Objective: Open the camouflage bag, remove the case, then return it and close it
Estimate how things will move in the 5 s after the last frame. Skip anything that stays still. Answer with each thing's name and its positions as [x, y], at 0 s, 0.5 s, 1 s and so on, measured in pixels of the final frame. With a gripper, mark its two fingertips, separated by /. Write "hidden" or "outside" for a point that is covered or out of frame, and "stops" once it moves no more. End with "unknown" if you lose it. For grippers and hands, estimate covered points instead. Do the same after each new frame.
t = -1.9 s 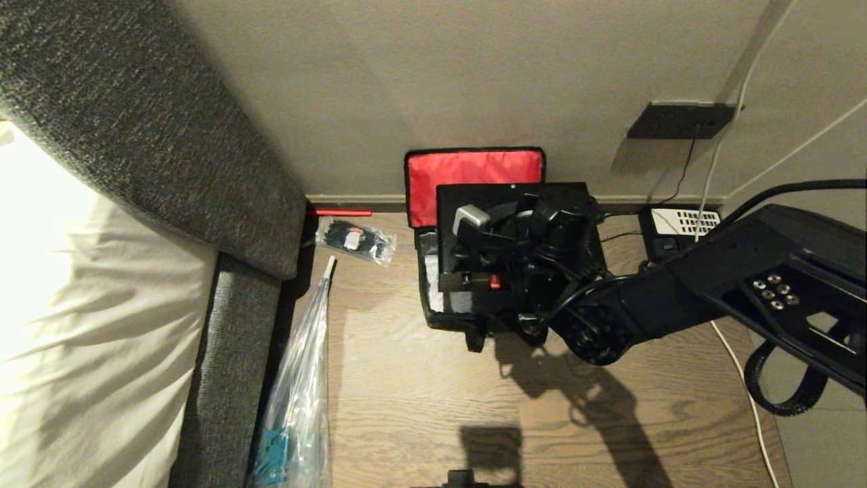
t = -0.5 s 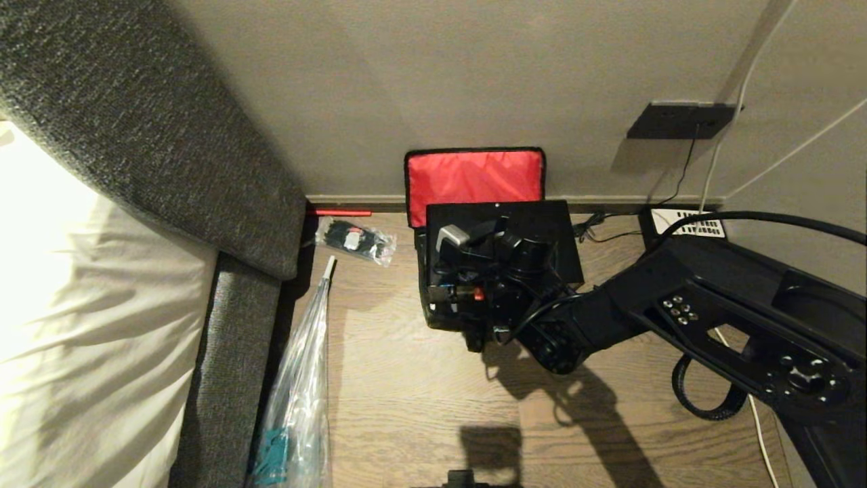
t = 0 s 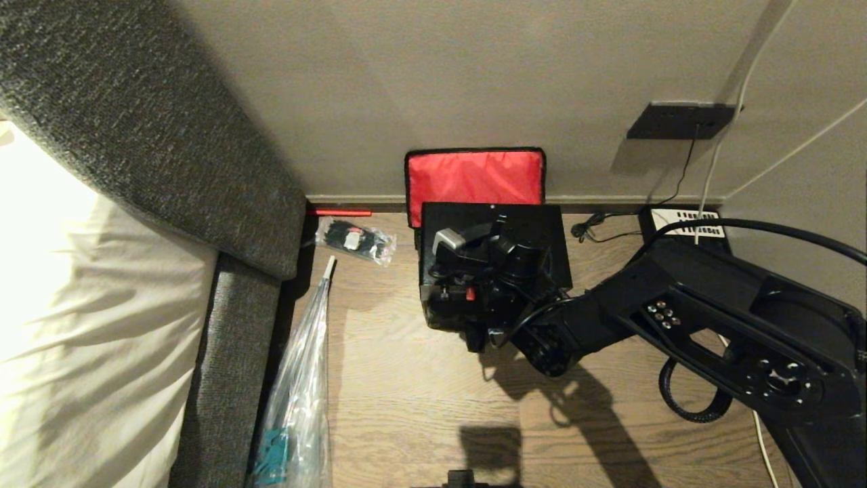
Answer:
black case with handle: [493, 255] [493, 251] [499, 249] [503, 249] [506, 252] [510, 251] [509, 252] [510, 252] [513, 248] [512, 250] [510, 255]
robot's right gripper: [497, 215]/[499, 211] [498, 211]/[500, 208] [507, 203]/[508, 199] [509, 209]/[510, 205] [509, 212]/[511, 208] [514, 209]/[515, 205] [512, 210]/[513, 206] [513, 211]/[515, 206] [517, 206]/[518, 202] [516, 209]/[518, 205] [513, 216]/[514, 212]

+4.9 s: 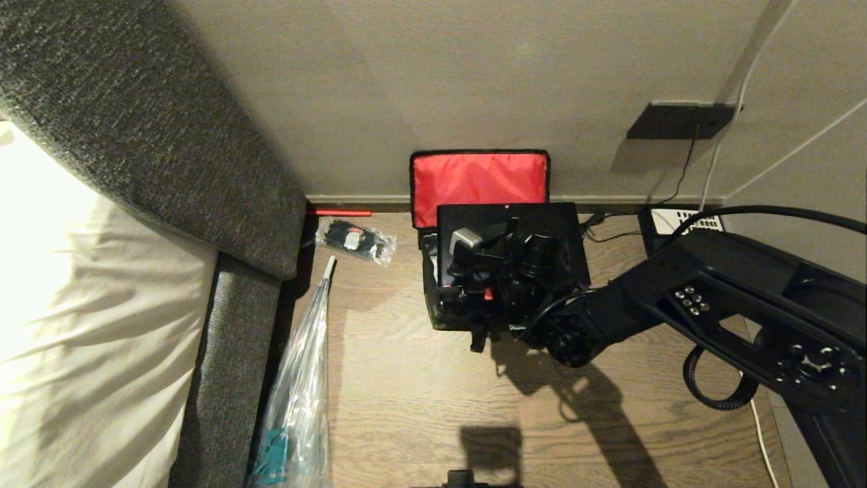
black case with handle: [511, 255] [504, 259] [497, 260] [495, 267] [493, 274] [490, 282] stops
robot's right gripper: [513, 215]/[514, 211] [505, 219]/[506, 215] [496, 219]/[497, 215] [495, 230]/[495, 226] [496, 238]/[497, 234] [491, 246]/[492, 242] [491, 255]/[492, 252] [493, 268]/[496, 251] [501, 283]/[509, 249] [554, 250]/[557, 240] [769, 247]/[771, 246]

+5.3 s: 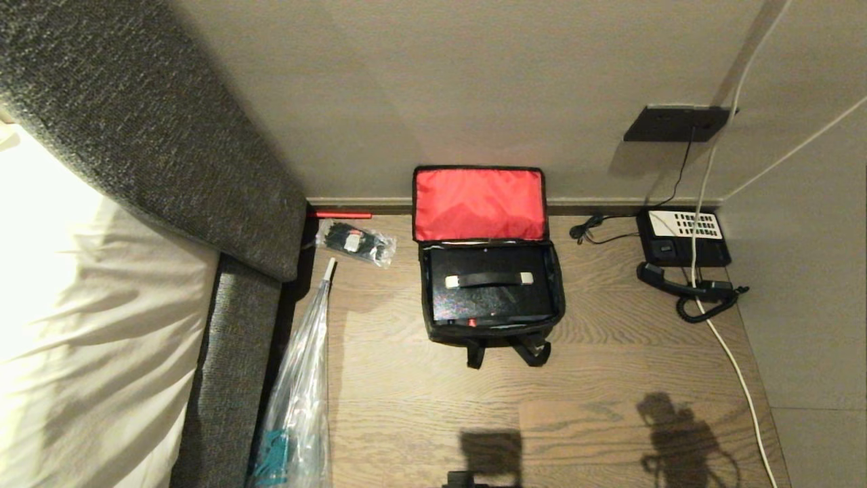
black case with handle: [489, 287] [489, 287] [489, 287] [490, 294] [492, 306] [495, 325] [496, 343] [498, 353] [499, 353] [500, 342] [503, 333]
camouflage bag with red lining: [486, 262] [486, 262] [486, 262] [487, 269] [489, 280] [491, 298] [492, 314] [494, 323] [495, 323] [498, 310] [501, 297]

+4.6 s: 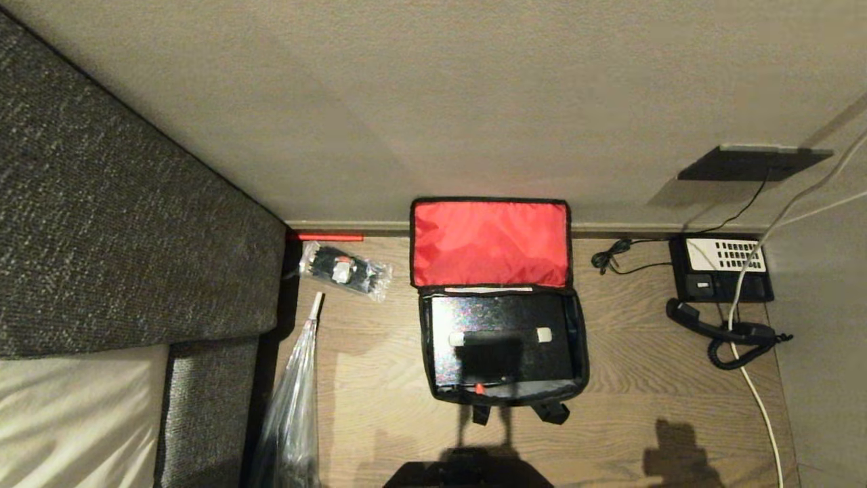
camouflage bag with red lining: [499, 308] [502, 294] stops
robot's right gripper: outside outside outside outside [730, 320]/[732, 320] [596, 232]/[597, 233] [590, 217]/[601, 234] [596, 192]/[596, 222] [589, 184]/[586, 212] [575, 199]/[576, 217] [568, 210]/[568, 213]

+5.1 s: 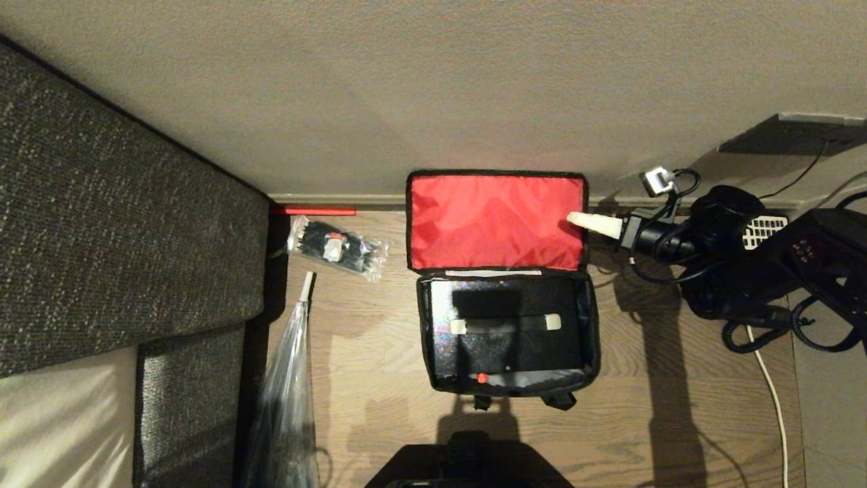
camouflage bag with red lining: [503, 290] [504, 290] [505, 292] [505, 306] [505, 321] [505, 329] stops
robot's right gripper: [567, 213]/[567, 212] [566, 210]/[565, 206] [572, 208]/[565, 199] [590, 232]/[571, 216] [613, 285]/[585, 269] [608, 320]/[584, 315] [600, 289]/[599, 301] [644, 297]/[661, 316] [754, 381]/[782, 383] outside outside

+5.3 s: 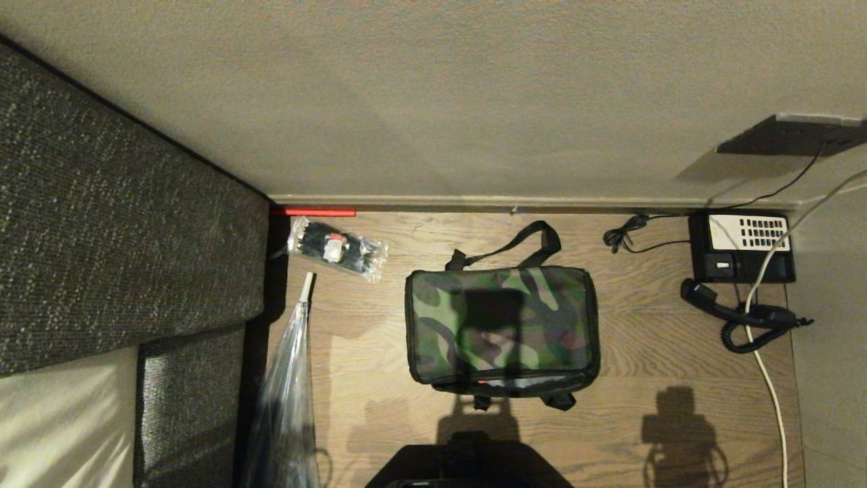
camouflage bag with red lining: [504, 329] [504, 330] [501, 338] [498, 350] [494, 362] [493, 378] [491, 395] [490, 413] [490, 430] [490, 445] [490, 461]

